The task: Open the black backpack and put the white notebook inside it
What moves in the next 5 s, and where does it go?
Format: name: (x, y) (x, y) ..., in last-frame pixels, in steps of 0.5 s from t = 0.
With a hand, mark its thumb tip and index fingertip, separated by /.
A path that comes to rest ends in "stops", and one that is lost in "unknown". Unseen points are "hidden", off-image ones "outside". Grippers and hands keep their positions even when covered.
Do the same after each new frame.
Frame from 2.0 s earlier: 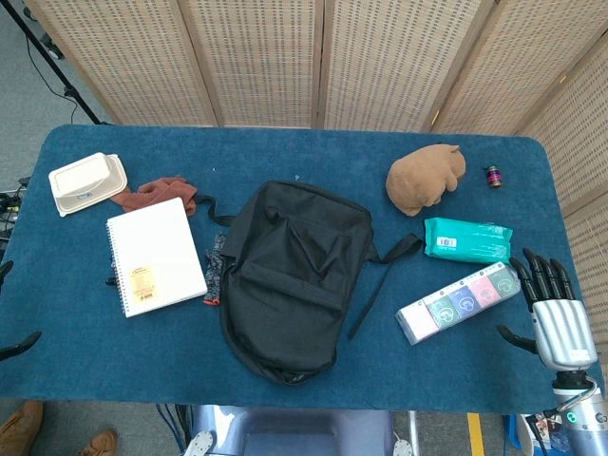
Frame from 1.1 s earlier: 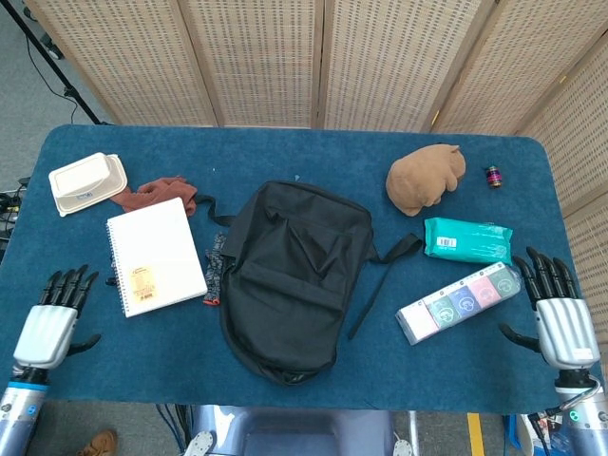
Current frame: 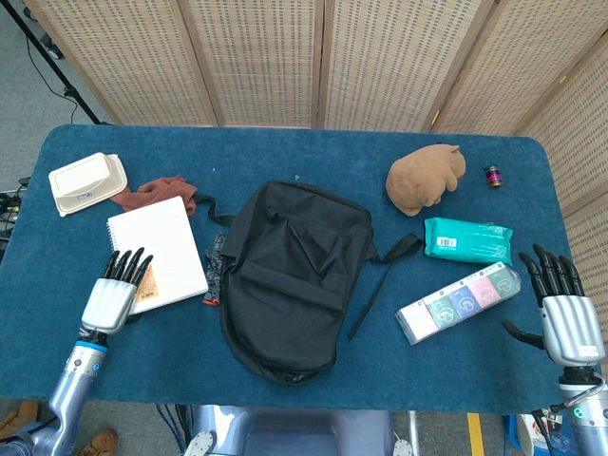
white spiral notebook: (158, 256) (158, 248) (153, 239) (152, 232) (154, 228) (151, 227) (148, 228) (145, 231) (146, 236) (167, 261) (184, 289)
left robot hand: (143, 310)/(152, 256) (139, 297)/(148, 248) (131, 283)/(132, 257) (128, 267)/(125, 255) (127, 257)/(126, 245) (122, 254)/(121, 243) (119, 256)/(117, 244) (116, 258)/(114, 247) (116, 261)/(114, 250) (130, 283)/(128, 272) (141, 320)/(140, 307)
right robot hand: (503, 322)/(520, 254) (498, 326)/(512, 257) (475, 338)/(472, 273) (429, 358)/(406, 303) (374, 372)/(341, 325) (332, 376)/(297, 332) (315, 370)/(286, 332) (306, 346)/(295, 327) (312, 326)/(300, 313) (321, 294)/(313, 284) (333, 275)/(324, 266)

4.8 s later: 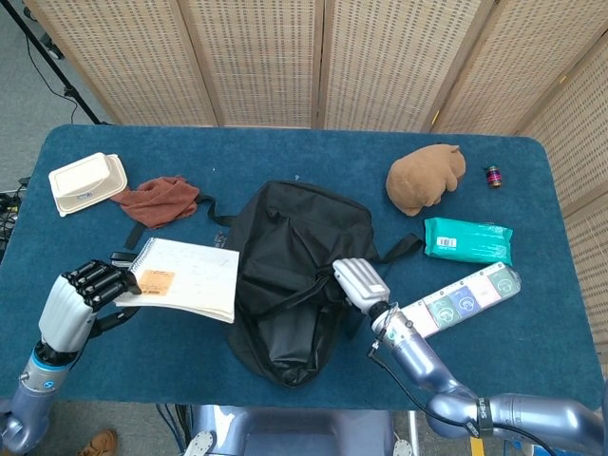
white spiral notebook: (181, 278) (189, 305) (207, 320) (228, 333) (260, 333) (271, 337) (269, 347) (268, 357) (264, 363) (271, 357) (281, 338)
left robot hand: (141, 304)/(139, 293) (141, 343)/(142, 329) (156, 356)/(157, 342) (177, 368)/(180, 354) (219, 375)/(224, 363) (237, 383)/(243, 373) (231, 398)/(237, 389) (227, 410)/(234, 401) (223, 406)/(230, 398) (199, 369)/(243, 388) (187, 337)/(260, 368)
right robot hand: (328, 282)/(319, 273) (340, 265)/(332, 256) (343, 262)/(335, 252) (346, 259)/(338, 250) (347, 259)/(339, 249) (345, 259)/(337, 250) (347, 258)/(338, 249) (347, 258)/(338, 248) (348, 255)/(340, 245) (344, 258)/(335, 248) (338, 264)/(329, 255)

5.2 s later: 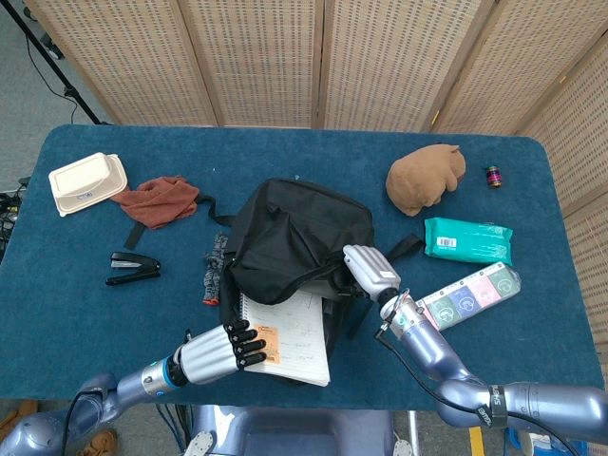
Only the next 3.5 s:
white spiral notebook: (283, 329) (292, 310) (294, 296) (294, 279) (293, 271) stops
left robot hand: (188, 330)/(265, 357) (195, 323)/(279, 342) (197, 315)/(283, 328) (197, 309)/(282, 304) (195, 310)/(274, 289) (195, 320)/(261, 283) (211, 327)/(227, 275) (156, 312)/(162, 252)
right robot hand: (337, 266)/(328, 256) (336, 269)/(327, 260) (337, 271)/(328, 262) (335, 279)/(325, 270) (335, 282)/(325, 273) (343, 275)/(334, 268) (350, 276)/(340, 268) (343, 295)/(333, 287)

